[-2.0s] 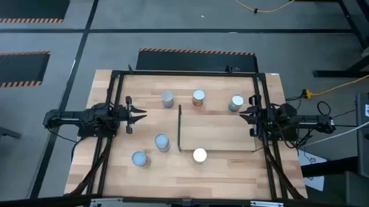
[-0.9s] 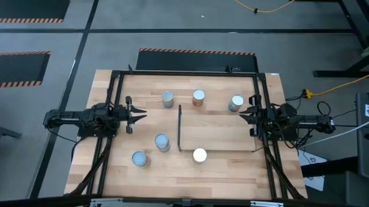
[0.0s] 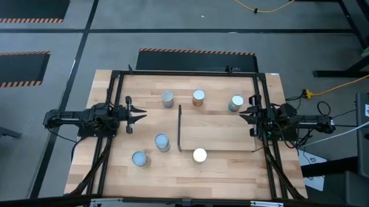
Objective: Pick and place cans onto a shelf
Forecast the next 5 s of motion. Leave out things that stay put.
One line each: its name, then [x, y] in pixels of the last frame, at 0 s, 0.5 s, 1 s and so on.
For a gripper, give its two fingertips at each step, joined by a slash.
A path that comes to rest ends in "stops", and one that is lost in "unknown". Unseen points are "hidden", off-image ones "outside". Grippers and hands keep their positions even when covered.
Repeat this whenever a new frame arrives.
robot's right gripper: [240, 114]/[240, 112] [240, 114]/[240, 112] [240, 113]/[240, 111] [246, 105]/[246, 96] [241, 87]/[246, 80] [235, 84]/[240, 77] [233, 88]/[237, 82] [235, 92]/[240, 87] [237, 98]/[241, 92] [237, 98]/[239, 94] [237, 97]/[238, 97]

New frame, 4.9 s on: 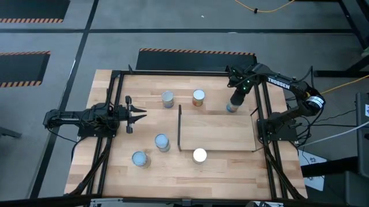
blue and yellow labelled can: [234, 104] [234, 104] [234, 102] [228, 93] [215, 89] [204, 101] [198, 114] [195, 117] stops
robot's right gripper: [237, 97]/[238, 97] [238, 97]/[238, 97] [239, 95]/[239, 95] [234, 84]/[234, 84] [223, 80]/[223, 80] [209, 93]/[209, 93] [202, 107]/[202, 107] [199, 109]/[199, 109] stops

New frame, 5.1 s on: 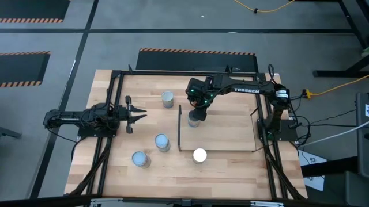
robot's left gripper: [147, 112]/[147, 115] [147, 112]/[147, 115] [147, 112]/[147, 115] [147, 112]/[147, 115] [143, 111]/[143, 114] [141, 109]/[141, 113] [154, 113]/[153, 116] [169, 130]/[168, 134] [165, 146]/[164, 149] [161, 144]/[160, 148] [161, 144]/[160, 148]
robot's right gripper: [198, 110]/[198, 109] [199, 110]/[199, 108] [206, 101]/[206, 100] [224, 92]/[224, 90] [230, 95]/[230, 94] [229, 102]/[229, 101] stops

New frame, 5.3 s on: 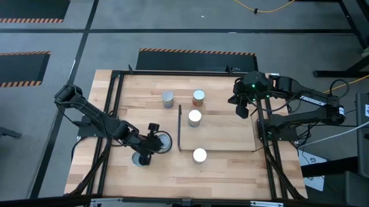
short can with blue-grey lid: [163, 141] [162, 140] [162, 138] [168, 133] [175, 131] [182, 133] [190, 136] [202, 136] [218, 129] [219, 131] [215, 133]
robot's left gripper: [162, 144]/[162, 148] [162, 145]/[162, 145] [162, 144]/[162, 144] [166, 140]/[166, 141] [173, 136]/[173, 136] [179, 139]/[178, 139] [187, 142]/[187, 142] [198, 142]/[198, 142] [216, 134]/[216, 134] [219, 135]/[219, 135] [214, 137]/[214, 138]
robot's right gripper: [228, 102]/[229, 100] [228, 102]/[229, 100] [226, 100]/[227, 99] [218, 103]/[218, 101] [207, 107]/[206, 105] [198, 118]/[197, 116] [201, 123]/[200, 122] [225, 120]/[224, 119] [240, 118]/[239, 117] stops

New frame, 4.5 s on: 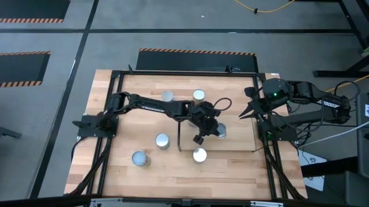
short can with blue-grey lid: [219, 131] [215, 133] [213, 135] stops
robot's left gripper: [219, 135]/[219, 135] [214, 137]/[214, 138] [213, 138]/[213, 138] [213, 142]/[213, 142] [213, 141]/[213, 142] [213, 142]/[212, 143] [213, 141]/[212, 144] [217, 137]/[215, 140] [196, 140]/[195, 143] [174, 151]/[174, 155] [190, 153]/[190, 157]

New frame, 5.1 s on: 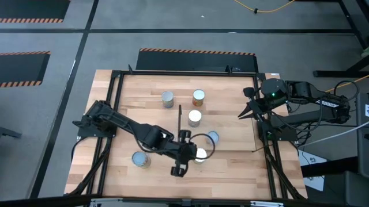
can with shiny white lid: [199, 156] [199, 156] [199, 156] [200, 156] [200, 156] [202, 157] [213, 158] [224, 143] [222, 119] [214, 116] [211, 120]
robot's left gripper: [194, 155]/[193, 159] [199, 163]/[198, 166] [200, 161]/[199, 164] [200, 161]/[199, 164] [200, 161]/[200, 163] [200, 162]/[200, 162] [210, 166]/[210, 166] [223, 147]/[223, 147] [220, 119]/[220, 119] [214, 117]/[214, 117] [211, 122]/[211, 122]
robot's right gripper: [239, 119]/[238, 117] [239, 119]/[238, 117] [239, 119]/[238, 117] [239, 119]/[238, 117] [239, 119]/[238, 117] [239, 119]/[238, 117] [239, 119]/[238, 117] [243, 118]/[242, 117] [249, 118]/[248, 116] stops

